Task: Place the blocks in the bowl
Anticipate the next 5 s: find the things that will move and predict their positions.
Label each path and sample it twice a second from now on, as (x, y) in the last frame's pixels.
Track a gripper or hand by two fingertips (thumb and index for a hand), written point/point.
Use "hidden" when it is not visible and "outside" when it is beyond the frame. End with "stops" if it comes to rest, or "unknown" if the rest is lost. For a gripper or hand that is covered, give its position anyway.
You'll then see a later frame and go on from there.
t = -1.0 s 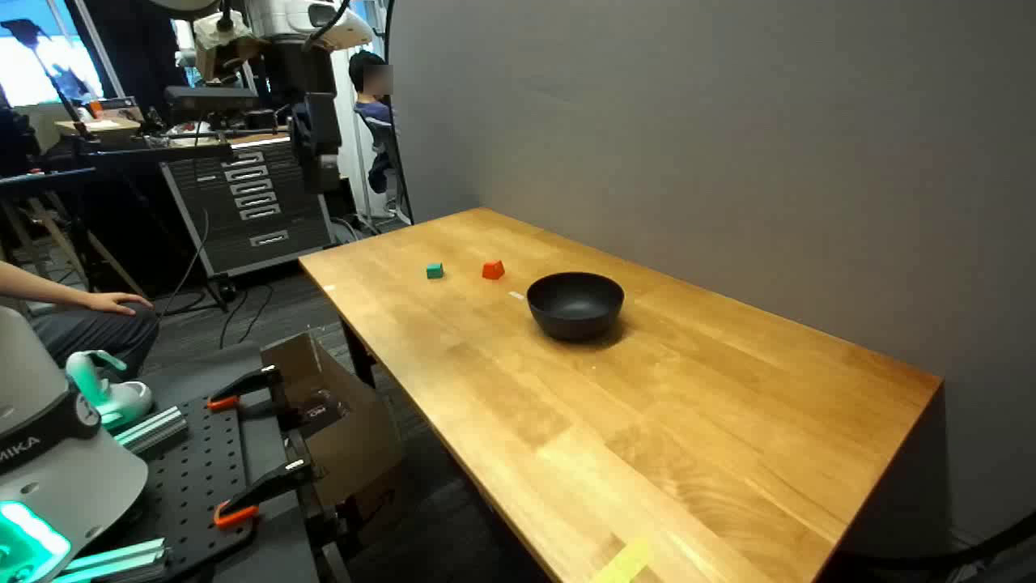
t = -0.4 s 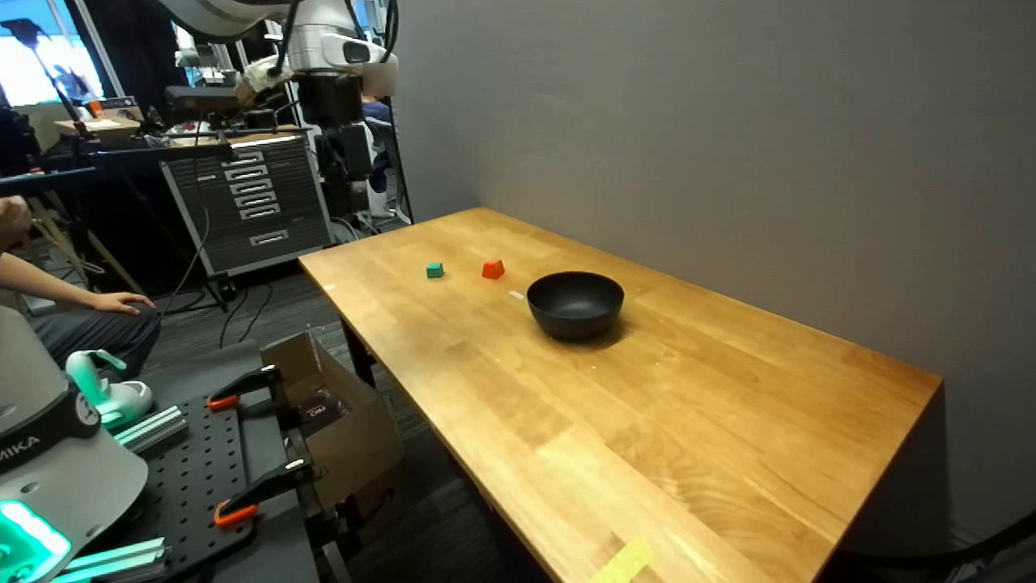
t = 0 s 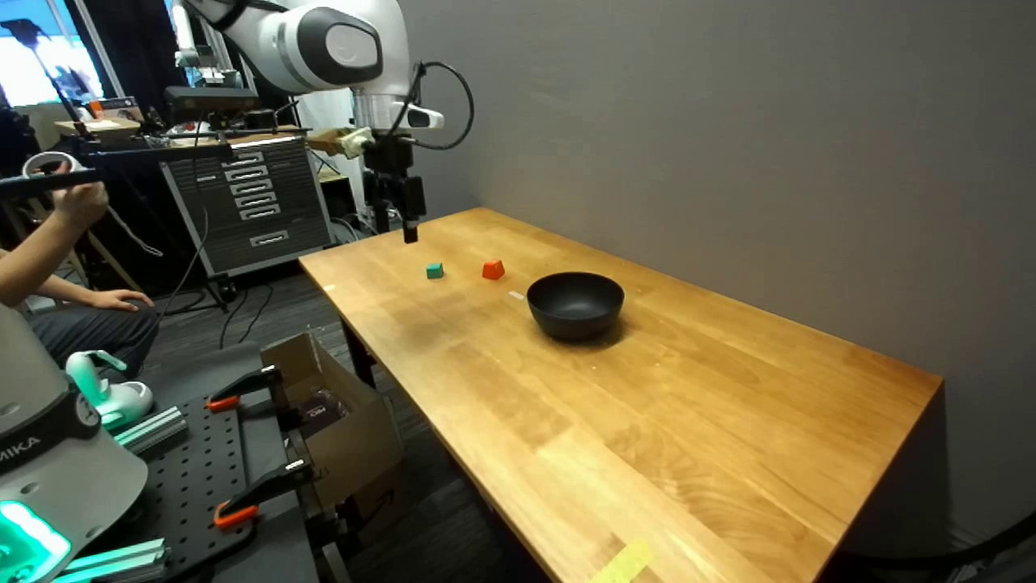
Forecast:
red block: (492, 269) (492, 269) (492, 269) (492, 269) (495, 269) (499, 268) (506, 264) (532, 252) (546, 287) (594, 305) (589, 308)
hand (holding controller) on the left: (68, 168)/(97, 185) (130, 167)/(154, 171) (150, 166)/(172, 166) (155, 164)/(176, 164) (148, 166)/(170, 169) (113, 178)/(136, 183) (30, 205)/(59, 213) (7, 219)/(33, 222) (16, 232)/(45, 230) (20, 202)/(46, 207) (32, 198)/(60, 202)
gripper: (412, 241)/(385, 233) (467, 263)/(435, 255) (500, 279)/(466, 271) (512, 276)/(479, 268) (519, 277)/(486, 269) (515, 278)/(493, 271) (513, 271)/(499, 266) (543, 259)/(531, 257) (559, 245)/(547, 248) (530, 254)/(513, 251) (473, 256)/(456, 240)

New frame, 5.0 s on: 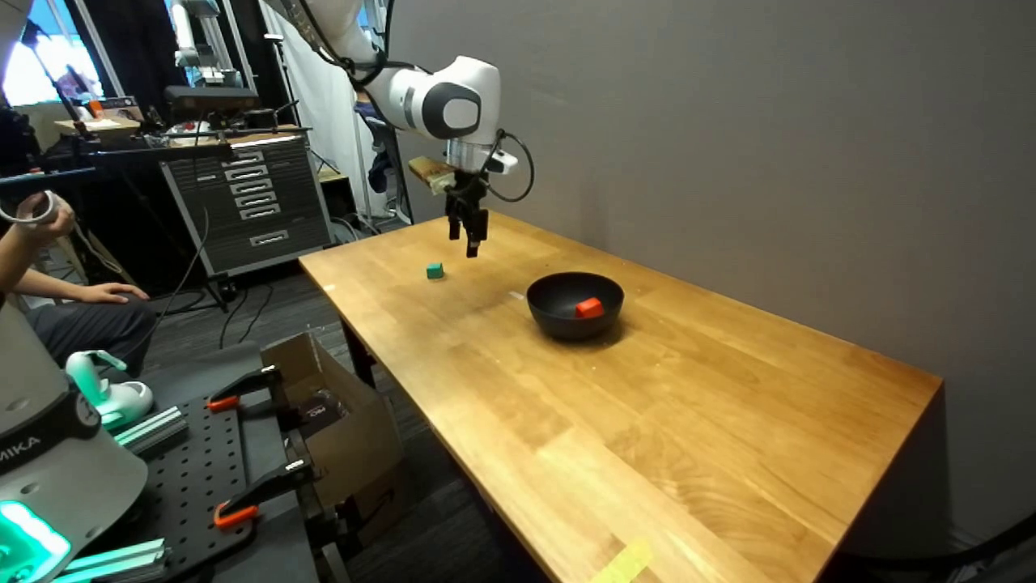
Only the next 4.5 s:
green block: (434, 270) (434, 270) (434, 270) (434, 271) (444, 271) (470, 268) (495, 265) (517, 276) (537, 292) (558, 308)
hand (holding controller) on the left: (32, 198)/(60, 202) (43, 195)/(71, 200) (57, 190)/(83, 192) (65, 186)/(91, 189) (61, 187)/(87, 191) (48, 190)/(74, 194) (34, 194)/(62, 197) outside outside outside
gripper: (473, 256)/(456, 240) (437, 265)/(421, 245) (427, 282)/(411, 264) (440, 282)/(426, 270) (440, 278)/(431, 269) (451, 278)/(446, 273) (501, 274)/(497, 272) (540, 249)/(536, 250) (580, 247)/(575, 250) (560, 261)/(544, 264)

